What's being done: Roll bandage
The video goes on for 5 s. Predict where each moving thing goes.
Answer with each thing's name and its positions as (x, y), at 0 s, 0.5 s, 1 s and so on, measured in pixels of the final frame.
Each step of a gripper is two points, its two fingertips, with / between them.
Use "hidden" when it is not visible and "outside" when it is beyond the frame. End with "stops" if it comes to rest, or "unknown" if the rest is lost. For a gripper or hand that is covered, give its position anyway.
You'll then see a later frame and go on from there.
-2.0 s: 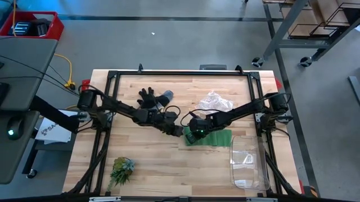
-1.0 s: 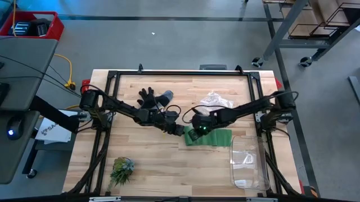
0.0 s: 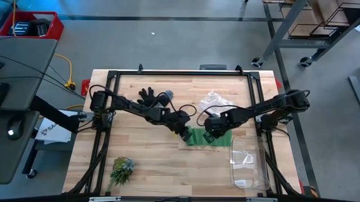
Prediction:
green bandage: (208, 137) (208, 137) (208, 137) (207, 137) (207, 137) (207, 137) (206, 137) (206, 137) (203, 138) (192, 137) (189, 137)
robot's left gripper: (190, 134)/(190, 134) (191, 132)/(191, 132) (187, 132)/(187, 132) (186, 129)/(186, 129) (180, 131)/(180, 131) (170, 123)/(170, 123) (158, 123)/(158, 123) (149, 121)/(149, 121) (138, 118)/(138, 118) (134, 117)/(134, 117) (134, 122)/(134, 122)
robot's right gripper: (213, 136)/(213, 136) (213, 139)/(213, 139) (222, 138)/(222, 138) (218, 137)/(218, 137) (214, 137)/(214, 137) (203, 133)/(203, 133) (199, 134)/(199, 134) (192, 137)/(192, 137) (185, 138)/(185, 138) (170, 138)/(170, 138) (179, 136)/(179, 136)

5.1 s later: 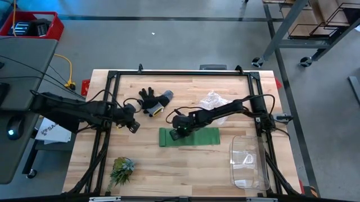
green bandage: (189, 137) (189, 137) (190, 137) (192, 137) (195, 137) (195, 137) (196, 137) (197, 137) (197, 137) (198, 137) (202, 137)
robot's left gripper: (137, 124)/(137, 124) (144, 127)/(144, 127) (146, 129)/(146, 129) (146, 128)/(146, 128) (146, 128)/(146, 128) (147, 128)/(147, 128) (147, 127)/(147, 127) (147, 129)/(147, 129) (153, 132)/(153, 132) (153, 137)/(153, 137) (160, 140)/(160, 140)
robot's right gripper: (180, 136)/(180, 136) (186, 136)/(186, 136) (196, 132)/(196, 132) (210, 137)/(210, 137) (224, 135)/(224, 135) (212, 133)/(212, 133) (212, 138)/(212, 138) (212, 136)/(212, 136) (207, 135)/(207, 135) stops

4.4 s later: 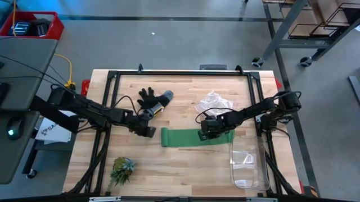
green bandage: (197, 137) (201, 137) (206, 137) (210, 136) (213, 136) stops
robot's left gripper: (151, 136)/(151, 136) (159, 140)/(159, 140) (174, 134)/(174, 134) (168, 131)/(168, 131) (164, 123)/(164, 123) (169, 125)/(169, 125) (191, 128)/(191, 128) (197, 125)/(197, 125) (200, 132)/(200, 132) (205, 130)/(205, 130) (211, 132)/(211, 132)
robot's right gripper: (207, 137)/(207, 137) (207, 137)/(207, 137) (207, 137)/(207, 137) (207, 137)/(207, 137) (214, 132)/(214, 132) (226, 125)/(226, 125) (233, 128)/(233, 128) (235, 132)/(235, 132) (234, 129)/(234, 129) (231, 129)/(231, 129) (228, 129)/(228, 129)

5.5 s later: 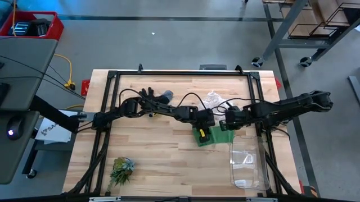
green bandage: (213, 136) (212, 137) (210, 138) (209, 139) (202, 141) (198, 140) (193, 139) (188, 138) (182, 137) stops
robot's left gripper: (209, 134)/(209, 134) (203, 138)/(203, 138) (198, 140)/(198, 140) (194, 142)/(194, 142) (187, 143)/(187, 143) (185, 137)/(185, 137) (183, 137)/(183, 137) (172, 136)/(172, 136) (174, 137)/(174, 137) (169, 131)/(169, 131) (159, 123)/(159, 123)
robot's right gripper: (226, 127)/(226, 127) (226, 126)/(226, 126) (226, 131)/(226, 131) (225, 133)/(225, 133) (219, 136)/(219, 136) (218, 136)/(218, 136) (218, 135)/(218, 135) (218, 134)/(218, 134) (209, 134)/(209, 134) (201, 132)/(201, 132) (196, 133)/(196, 133)

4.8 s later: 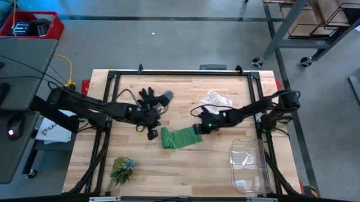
green bandage: (182, 137) (183, 138) (185, 138) (187, 139) stops
robot's left gripper: (160, 124)/(160, 124) (159, 123)/(159, 123) (161, 128)/(161, 128) (166, 137)/(166, 137) stops
robot's right gripper: (195, 132)/(195, 132) (201, 135)/(201, 135) (206, 136)/(206, 136) (204, 136)/(204, 136) (201, 137)/(201, 137) (207, 140)/(207, 140) (214, 141)/(214, 141) (212, 138)/(212, 138) (208, 137)/(208, 137) (211, 138)/(211, 138) (211, 136)/(211, 136)

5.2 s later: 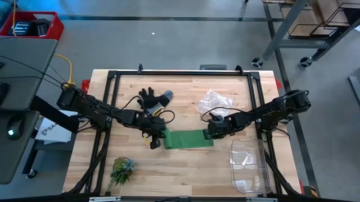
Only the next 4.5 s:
green bandage: (188, 139) (188, 139) (188, 139) (189, 139) (191, 138) (196, 138) (200, 137) (201, 138) (202, 139) (202, 141)
robot's left gripper: (165, 137)/(165, 137) (155, 138)/(155, 138) (157, 140)/(157, 140) (161, 140)/(161, 140) (175, 137)/(175, 137) (183, 133)/(183, 133) (185, 123)/(185, 123) (192, 116)/(192, 116) (191, 126)/(191, 126) (189, 127)/(189, 127)
robot's right gripper: (211, 136)/(211, 136) (215, 133)/(215, 133) (226, 126)/(226, 126) (226, 126)/(226, 126) (226, 126)/(226, 126) (219, 127)/(219, 127) (209, 136)/(209, 136) (203, 150)/(203, 150) (194, 145)/(194, 145) (193, 146)/(193, 146)

